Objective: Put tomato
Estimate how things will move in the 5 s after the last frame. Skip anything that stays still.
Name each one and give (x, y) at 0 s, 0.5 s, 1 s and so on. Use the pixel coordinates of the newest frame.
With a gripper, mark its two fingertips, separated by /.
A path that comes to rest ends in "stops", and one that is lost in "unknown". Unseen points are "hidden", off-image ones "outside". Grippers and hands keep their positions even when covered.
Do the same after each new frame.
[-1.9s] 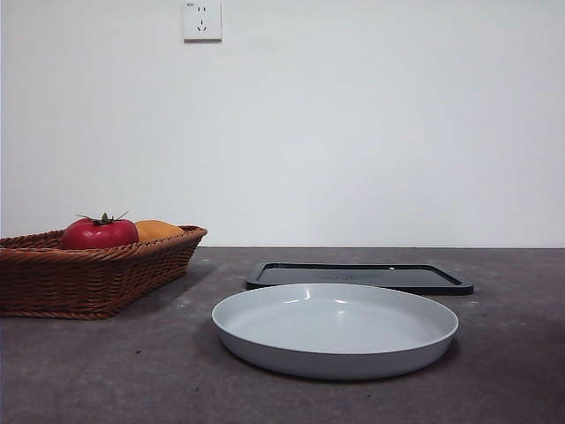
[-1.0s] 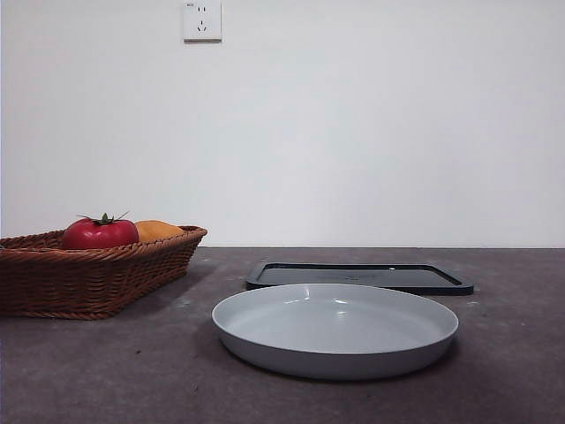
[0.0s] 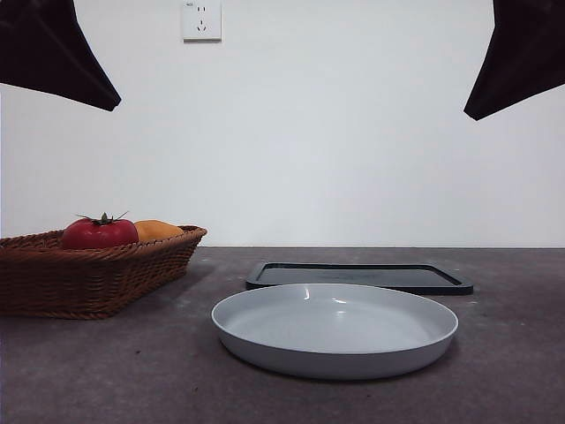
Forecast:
red tomato: (100, 248) (100, 248) (100, 248) (100, 248) (100, 248) (99, 247) (93, 198) (200, 133) (280, 195) (321, 245) (322, 270)
left gripper: (112, 109)/(119, 101) (90, 130)/(145, 75) (66, 137)/(145, 71) (42, 140)/(126, 116) (62, 199)/(138, 195) (69, 246)/(142, 246) (62, 191)/(135, 207) (165, 127)/(247, 145) (243, 188)/(335, 208) (282, 237)/(377, 261) (282, 262)/(378, 289)
right gripper: (466, 112)/(475, 119) (440, 96)/(497, 133) (430, 90)/(506, 138) stops

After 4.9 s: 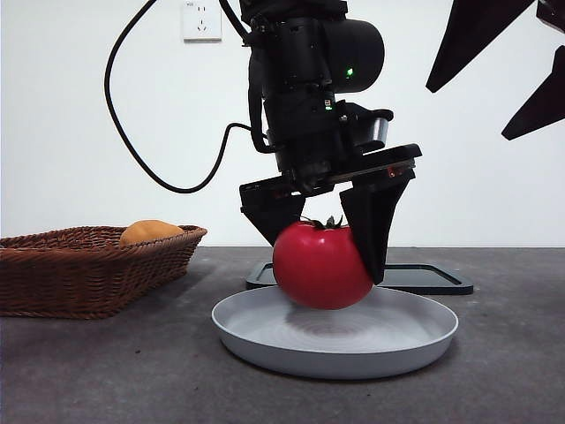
red tomato: (322, 265) (322, 283) (323, 291) (323, 291) (323, 291) (323, 291) (323, 291) (323, 291) (326, 291) (327, 246) (338, 217)
left gripper: (283, 256)/(378, 284) (279, 278)/(379, 301) (269, 218)/(361, 214) (217, 70)/(301, 56) outside (58, 43)/(124, 0) stops
right gripper: (430, 90)/(506, 138) (430, 90)/(506, 138) (430, 90)/(506, 138) (430, 90)/(506, 138) (430, 90)/(506, 138) (430, 90)/(506, 138) (396, 87)/(471, 140) (306, 155)/(386, 186) (277, 277)/(366, 274) (284, 268)/(367, 254) (302, 231)/(370, 222)

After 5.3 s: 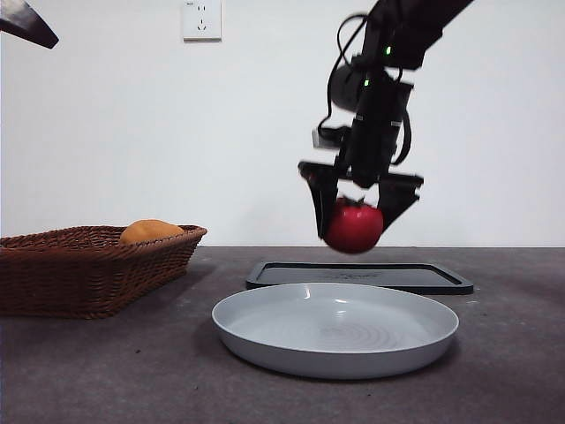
red tomato: (352, 227) (346, 250) stops
left gripper: (55, 44)/(122, 0) (55, 44)/(122, 0) (55, 44)/(122, 0) (55, 44)/(122, 0) (55, 44)/(122, 0) (55, 44)/(122, 0) (56, 43)/(121, 1) (84, 24)/(95, 13) (73, 30)/(83, 20) outside outside
right gripper: (322, 238)/(380, 234) (315, 233)/(380, 235) (345, 97)/(411, 102) (385, 24)/(459, 39) (426, 11)/(509, 44) (499, 30)/(563, 64) (505, 19)/(563, 54) (547, 28)/(557, 36) stops

